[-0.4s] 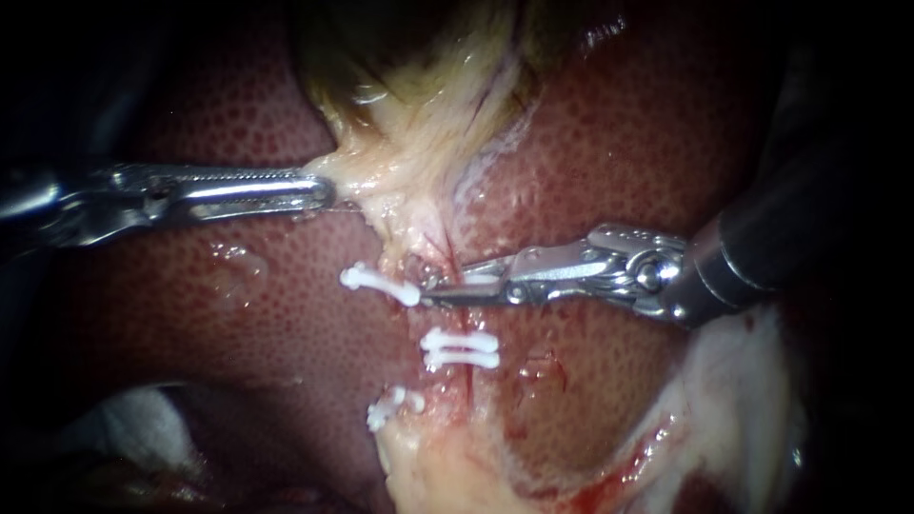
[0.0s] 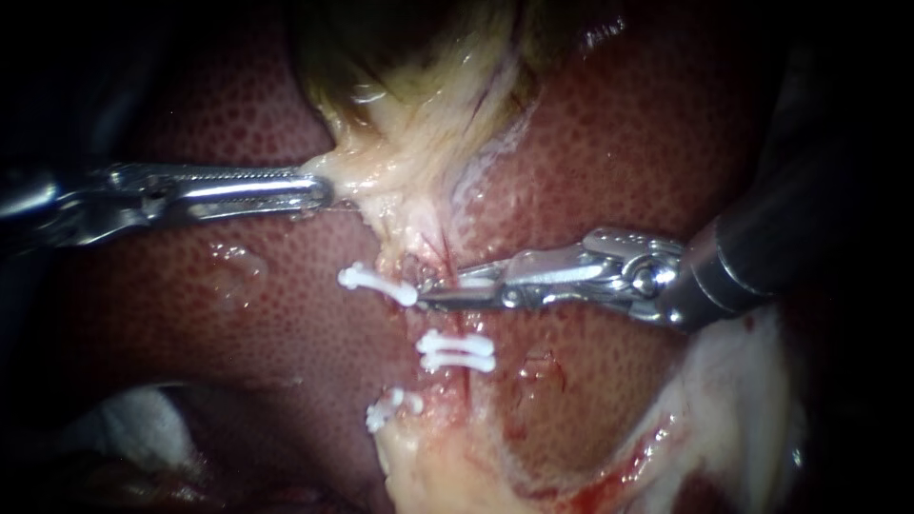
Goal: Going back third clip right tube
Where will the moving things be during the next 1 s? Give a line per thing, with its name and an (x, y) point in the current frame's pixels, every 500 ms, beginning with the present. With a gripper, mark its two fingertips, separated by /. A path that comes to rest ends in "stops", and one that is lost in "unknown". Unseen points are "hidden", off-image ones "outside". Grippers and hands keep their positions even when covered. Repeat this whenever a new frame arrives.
right gripper: (427, 286)/(418, 300) (451, 266)/(446, 320) (544, 260)/(548, 334)

